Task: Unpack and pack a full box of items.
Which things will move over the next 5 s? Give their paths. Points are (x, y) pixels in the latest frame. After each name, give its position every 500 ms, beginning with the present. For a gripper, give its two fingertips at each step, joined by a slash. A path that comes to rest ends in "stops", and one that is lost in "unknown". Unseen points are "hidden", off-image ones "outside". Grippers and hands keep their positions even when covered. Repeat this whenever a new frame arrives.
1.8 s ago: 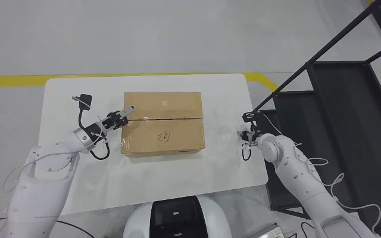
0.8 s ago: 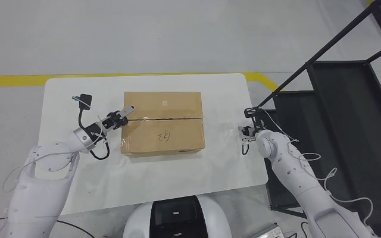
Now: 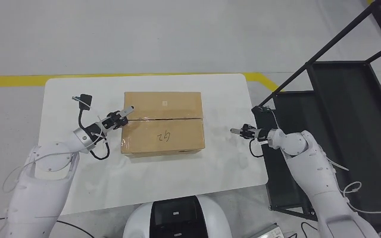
clear tape strip: (235, 136) (232, 142) (230, 145) (230, 141) (229, 135) (229, 133) (229, 133) (229, 133) (228, 134) (229, 131) (234, 127)
robot's right gripper: (230, 130)/(244, 129) (226, 136)/(242, 135) (223, 144)/(240, 139) (228, 132)/(235, 140) (232, 128)/(237, 137) (230, 129)/(237, 136) (230, 131)/(236, 133) (227, 131)/(240, 136) (222, 134)/(237, 137) (229, 131)/(229, 132) (237, 124)/(237, 124)

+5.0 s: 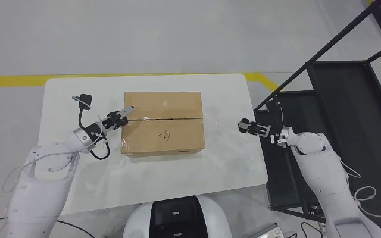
clear tape strip: (234, 127) (216, 124) (199, 121) (183, 117) (174, 115) (169, 115) (167, 116) (164, 117) (162, 117) (155, 117) (148, 118)
robot's left gripper: (124, 117)/(132, 108) (124, 117)/(132, 108) (125, 118)/(136, 108) (124, 119)/(135, 109) (123, 119)/(133, 109) (119, 116)/(124, 106) (109, 116)/(110, 106) (107, 119)/(107, 110) (106, 118)/(106, 109) (81, 110)/(65, 96) (81, 110)/(66, 96)
robot's right gripper: (237, 124)/(237, 124) (240, 111)/(240, 111) (210, 118)/(209, 118) (188, 118)/(187, 118) (178, 115)/(179, 115) (175, 114)/(175, 114) (168, 118)/(168, 118) (165, 117)/(166, 117) (165, 117)/(166, 117) (165, 117)/(165, 117) (152, 118)/(152, 118)

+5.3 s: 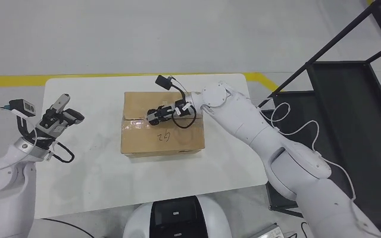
brown cardboard box: (163, 124) (163, 124) (163, 124) (163, 124) (163, 124) (162, 124) (161, 124) (159, 122) (154, 121) (153, 116) (153, 116)
clear tape strip: (143, 119) (144, 115) (141, 120) (136, 121) (133, 121) (131, 121) (129, 121) (126, 118) (121, 110) (126, 96) (133, 100)
robot's right gripper: (147, 119)/(147, 119) (148, 116)/(148, 116) (146, 123)/(146, 123) (138, 120)/(138, 120) (135, 121)/(135, 121) (133, 122)/(133, 122) (122, 116)/(138, 120) (116, 113)/(134, 113) (115, 119)/(129, 107) (118, 107)/(135, 89) (125, 107)/(141, 99)

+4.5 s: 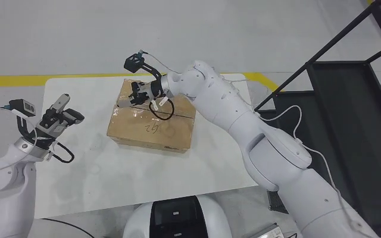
clear tape strip: (126, 96) (133, 100) (141, 105) (147, 109) (149, 109) stops
robot's left gripper: (81, 110)/(66, 96) (81, 110)/(66, 96) (114, 108)/(111, 97) (119, 100)/(118, 88) (114, 100)/(113, 88) (114, 100)/(113, 88) (121, 92)/(123, 84) (143, 104)/(153, 94) (137, 101)/(147, 89) (125, 97)/(130, 80) (116, 92)/(114, 76)
robot's right gripper: (118, 107)/(135, 89) (125, 107)/(141, 99) (152, 106)/(156, 114) (183, 101)/(180, 111) (211, 100)/(199, 105) stops

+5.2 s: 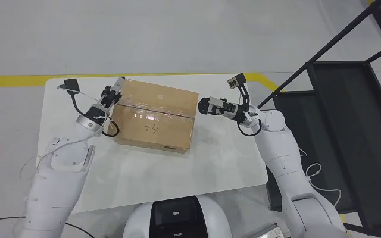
robot's left gripper: (117, 88)/(123, 79) (137, 99)/(152, 93) (106, 92)/(117, 79) (98, 79)/(118, 82) (98, 77)/(134, 92) (101, 89)/(135, 106) (106, 91)/(139, 110) (100, 92)/(134, 109) (105, 91)/(137, 113) (112, 91)/(139, 109) (121, 95)/(136, 105)

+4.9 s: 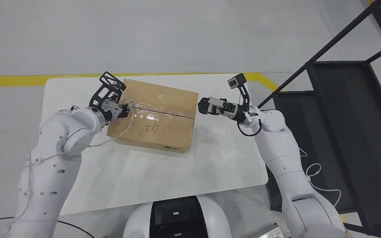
brown cardboard box: (153, 116) (153, 116) (152, 116) (150, 115) (147, 115) (143, 114) stops
clear tape strip: (150, 109) (150, 110) (149, 110) (147, 110) (144, 109) (141, 109) stops
robot's left gripper: (121, 95)/(136, 105) (130, 99)/(131, 99) (128, 100)/(128, 100) (126, 97)/(126, 97) (124, 94)/(124, 94) (119, 91)/(119, 91) (116, 89)/(117, 89) (118, 95)/(142, 116) (111, 93)/(139, 112) (126, 99)/(147, 123) (120, 97)/(141, 114)
robot's right gripper: (211, 100)/(199, 105) (211, 100)/(199, 105) (210, 100)/(198, 106) (189, 104)/(188, 111) (182, 112)/(186, 113) (184, 110)/(188, 111) (187, 108)/(190, 109) (187, 108)/(189, 110) stops

